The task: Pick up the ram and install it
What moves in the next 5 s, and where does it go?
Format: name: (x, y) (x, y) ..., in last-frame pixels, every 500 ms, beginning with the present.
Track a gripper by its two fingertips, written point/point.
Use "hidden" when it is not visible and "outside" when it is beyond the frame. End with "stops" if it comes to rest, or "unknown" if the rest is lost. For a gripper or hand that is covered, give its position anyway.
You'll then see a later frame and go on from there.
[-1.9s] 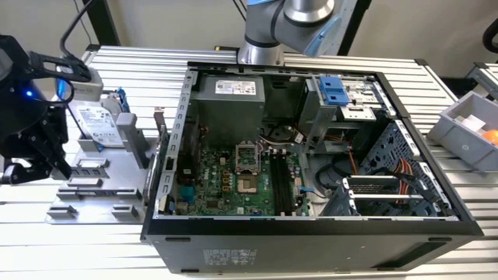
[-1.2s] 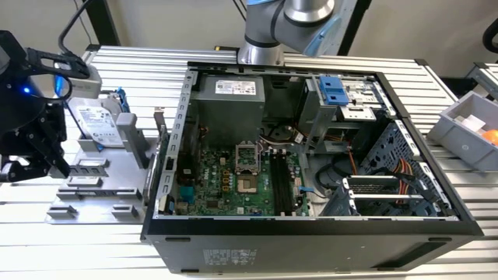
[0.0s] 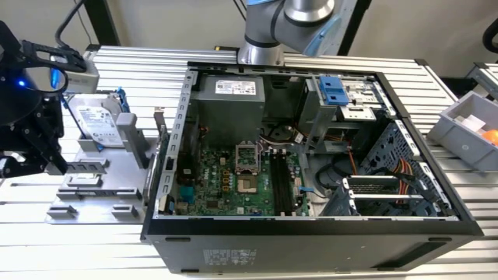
RAM stick: (61, 167) (60, 166) (59, 165) (58, 163) (56, 162) (54, 160) (52, 159) (50, 157) (48, 155) (47, 153) (44, 150)
gripper: (59, 171)/(59, 171) (58, 170)/(58, 170) (56, 169)/(56, 169) (55, 167)/(55, 167) (54, 166)/(54, 166) (53, 165)/(53, 165) (51, 163)/(51, 163) (50, 161)/(50, 161) (48, 159)/(48, 159) (46, 157)/(46, 157) (44, 154)/(44, 154)

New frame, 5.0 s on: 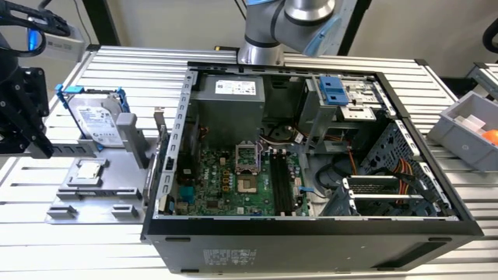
RAM stick: (44, 150) (41, 148) (37, 144) (35, 141) (33, 140) (33, 139) (37, 139) (43, 139) (49, 139) (57, 140) (65, 140)
gripper: (44, 154)/(44, 154) (41, 152)/(41, 152) (38, 148)/(38, 148) (36, 146)/(36, 146) (35, 144)/(35, 144) (34, 144)/(34, 144) (38, 144)/(38, 144) (44, 144)/(44, 144) (52, 144)/(52, 144) (60, 144)/(60, 144) (68, 144)/(68, 144)

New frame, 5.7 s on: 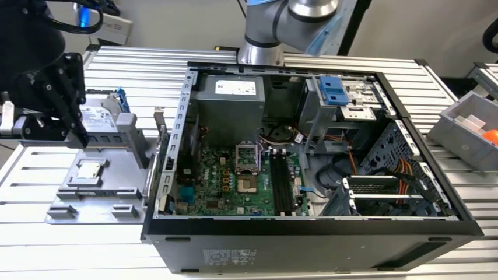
RAM stick: (75, 140) (85, 140) (95, 140) (104, 140) (111, 140) (118, 140) (124, 141) (131, 141) (138, 141) (145, 141) (152, 141)
gripper: (80, 144)/(80, 144) (90, 144)/(90, 144) (100, 144)/(100, 144) (109, 144)/(109, 144) (117, 144)/(117, 144) (125, 144)/(125, 144) (132, 144)/(132, 144) (139, 144)/(139, 144) (146, 144)/(146, 144) (153, 144)/(153, 144) (160, 144)/(160, 144)

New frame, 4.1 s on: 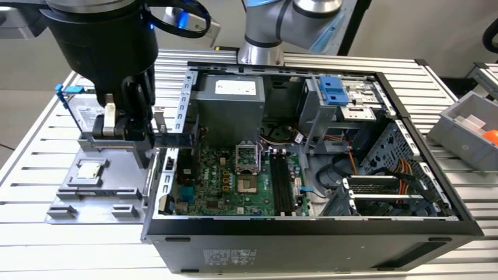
RAM stick: (140, 141) (147, 141) (154, 141) (161, 141) (167, 141) (174, 141) (180, 141) (186, 141) (193, 141) (200, 141) (206, 141)
gripper: (148, 144)/(148, 144) (155, 144)/(155, 144) (162, 144)/(162, 144) (168, 144)/(168, 144) (174, 144)/(174, 144) (180, 144)/(180, 144) (186, 144)/(186, 144) (192, 144)/(192, 144) (199, 144)/(199, 144) (205, 145)/(205, 145) (211, 145)/(211, 145)

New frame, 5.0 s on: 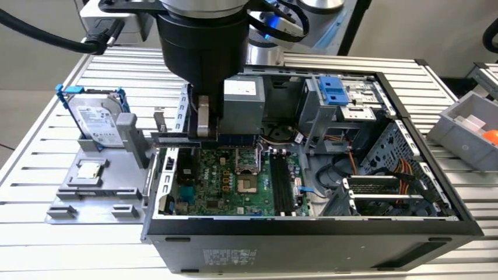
RAM stick: (206, 141) (213, 141) (219, 140) (226, 139) (231, 137) (237, 135) (243, 133) (249, 131) (255, 129) (261, 127) (267, 124)
gripper: (211, 145)/(211, 145) (218, 145)/(218, 145) (225, 145)/(225, 145) (232, 143)/(232, 143) (237, 141)/(237, 141) (243, 139)/(243, 139) (249, 137)/(249, 137) (255, 135)/(255, 135) (260, 133)/(260, 133) (266, 131)/(266, 131) (271, 129)/(271, 129)

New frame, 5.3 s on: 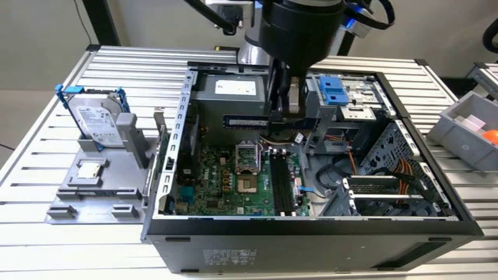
RAM stick: (270, 123) (275, 121) (280, 119) (285, 116) (289, 114) (293, 111) (297, 109) (301, 106) (304, 105) stops
gripper: (274, 127)/(274, 127) (280, 125)/(280, 125) (285, 123)/(285, 123) (289, 121)/(289, 121) (291, 118)/(291, 118) (295, 115)/(295, 115) (301, 113)/(301, 113) (305, 110)/(305, 110) (307, 109)/(307, 109) stops

